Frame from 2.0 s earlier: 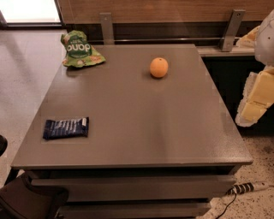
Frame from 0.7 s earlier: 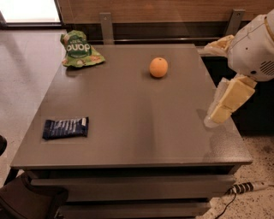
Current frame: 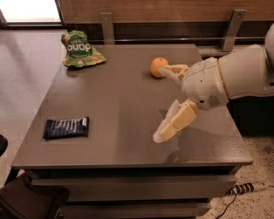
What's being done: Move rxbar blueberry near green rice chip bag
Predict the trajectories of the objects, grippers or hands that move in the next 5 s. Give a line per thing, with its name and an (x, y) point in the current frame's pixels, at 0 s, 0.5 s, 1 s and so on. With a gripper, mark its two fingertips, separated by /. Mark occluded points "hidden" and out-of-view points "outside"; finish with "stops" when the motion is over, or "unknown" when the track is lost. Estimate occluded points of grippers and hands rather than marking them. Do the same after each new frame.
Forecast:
dark blue RXBAR snack bar: (66, 128) (66, 128) (66, 128) (66, 128) (66, 128) (66, 128) (66, 128) (66, 129) (65, 133) stops
white robot gripper with cream fingers: (157, 139)/(160, 69) (141, 143)/(148, 73) (125, 142)/(133, 77) (107, 140)/(116, 80) (88, 141)/(97, 84) (74, 148)/(85, 92) (68, 151)/(81, 102) (67, 149)/(76, 110) (65, 143)/(70, 121) stops

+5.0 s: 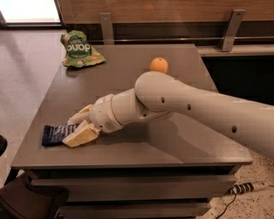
dark blue RXBAR snack bar: (65, 135) (74, 114) (82, 86) (88, 61) (93, 42) (101, 41) (114, 44) (116, 49) (115, 49) (110, 49) (110, 49)
white robot gripper with cream fingers: (64, 142)/(69, 123) (72, 120)/(77, 103) (80, 91)/(84, 75) (86, 65)/(91, 52) (90, 45)/(95, 34) (97, 43)/(102, 34) (110, 45)/(112, 38) (110, 51)/(113, 44) (108, 51)/(111, 44) (104, 51)/(108, 44) (104, 51)/(107, 44)

